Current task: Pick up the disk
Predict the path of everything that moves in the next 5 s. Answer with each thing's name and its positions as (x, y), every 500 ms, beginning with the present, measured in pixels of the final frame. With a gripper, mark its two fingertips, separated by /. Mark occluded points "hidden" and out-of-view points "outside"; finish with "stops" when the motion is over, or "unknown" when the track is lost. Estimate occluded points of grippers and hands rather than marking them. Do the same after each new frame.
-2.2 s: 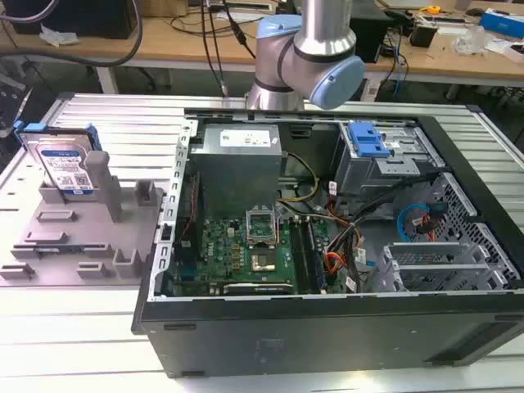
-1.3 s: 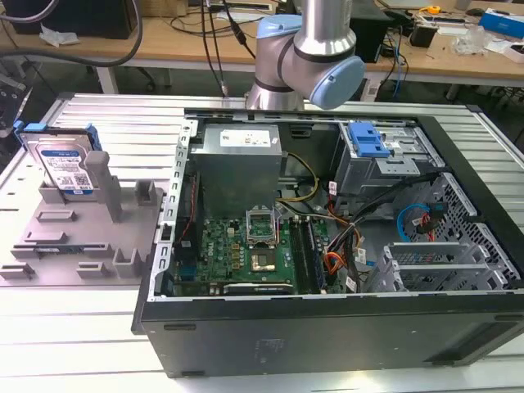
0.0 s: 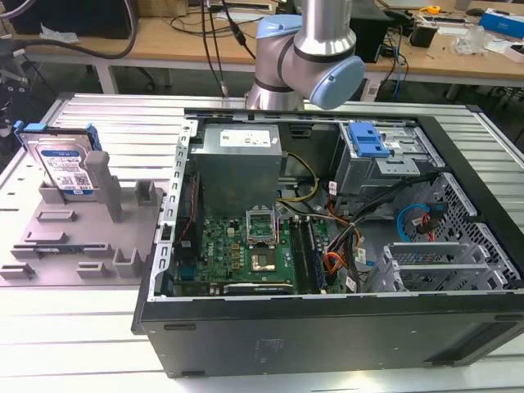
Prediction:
robot gripper: (16, 145)/(0, 147) (16, 147)/(0, 149) (18, 148)/(0, 151) (20, 148)/(0, 153) (24, 148)/(0, 155) (25, 148)/(0, 157) (24, 148)/(0, 159) (24, 147)/(0, 160) (23, 147)/(1, 162) (23, 146)/(2, 164) (25, 146)/(5, 167)

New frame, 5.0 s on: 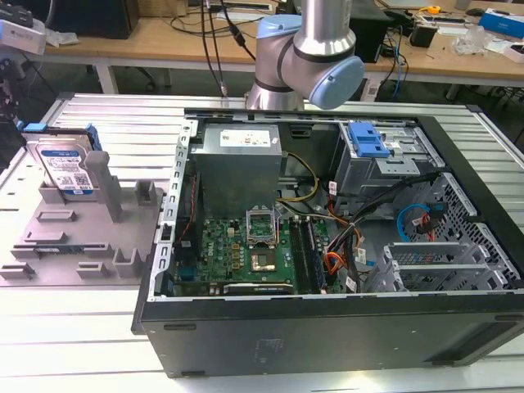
robot gripper: (25, 146)/(5, 167) (27, 145)/(9, 167) (32, 140)/(14, 161) (38, 131)/(20, 151) (42, 120)/(24, 139) (43, 114)/(24, 131) (38, 113)/(20, 130) (34, 112)/(16, 129) (35, 113)/(16, 129) (36, 114)/(19, 129) (39, 116)/(22, 131)

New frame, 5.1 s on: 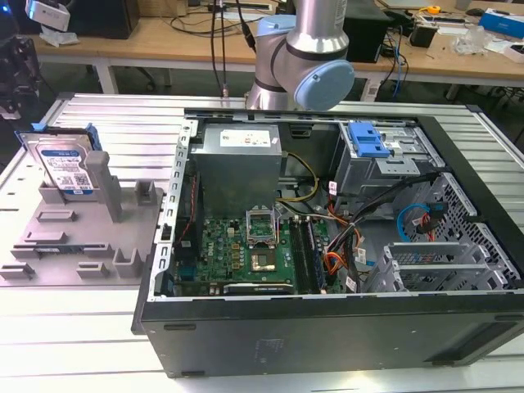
robot gripper: (39, 116)/(23, 132) (42, 119)/(27, 135) (45, 123)/(31, 139) (48, 128)/(35, 144) (49, 131)/(36, 147) (51, 133)/(38, 149) (51, 135)/(39, 150) (52, 137)/(40, 152) stops

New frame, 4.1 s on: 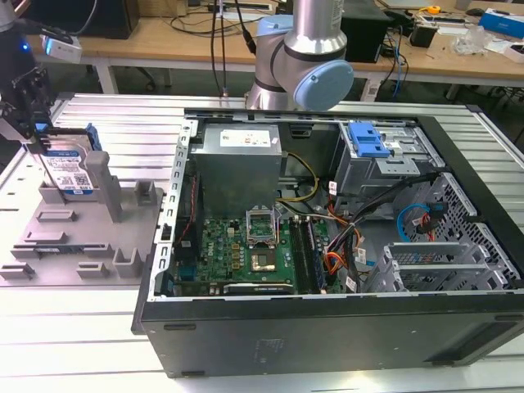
hard disk in blue caddy: (65, 162) (65, 162) (65, 162) (65, 162) (65, 162) (65, 162) (65, 162) (65, 162) (65, 162) (64, 160) (61, 151)
robot gripper: (52, 138)/(40, 154) (52, 139)/(40, 154) (52, 139)/(41, 154) (52, 139)/(41, 155) (50, 142)/(43, 155) (48, 144)/(44, 155) (48, 144)/(44, 155) (48, 144)/(44, 155) (48, 144)/(44, 154) (47, 142)/(43, 152) (42, 131)/(38, 142)

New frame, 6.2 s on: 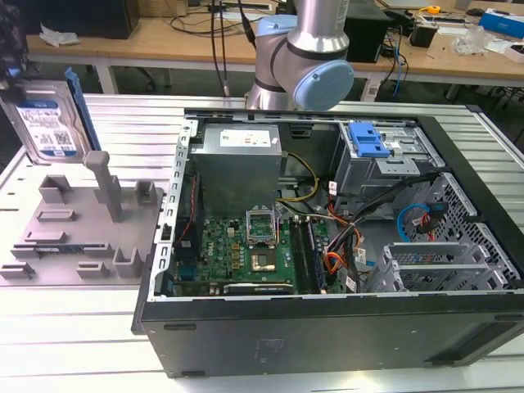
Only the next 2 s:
hard disk in blue caddy: (49, 120) (39, 91) (32, 69) (28, 58) (25, 50)
robot gripper: (23, 93)/(17, 103) (7, 60)/(2, 69) outside outside outside

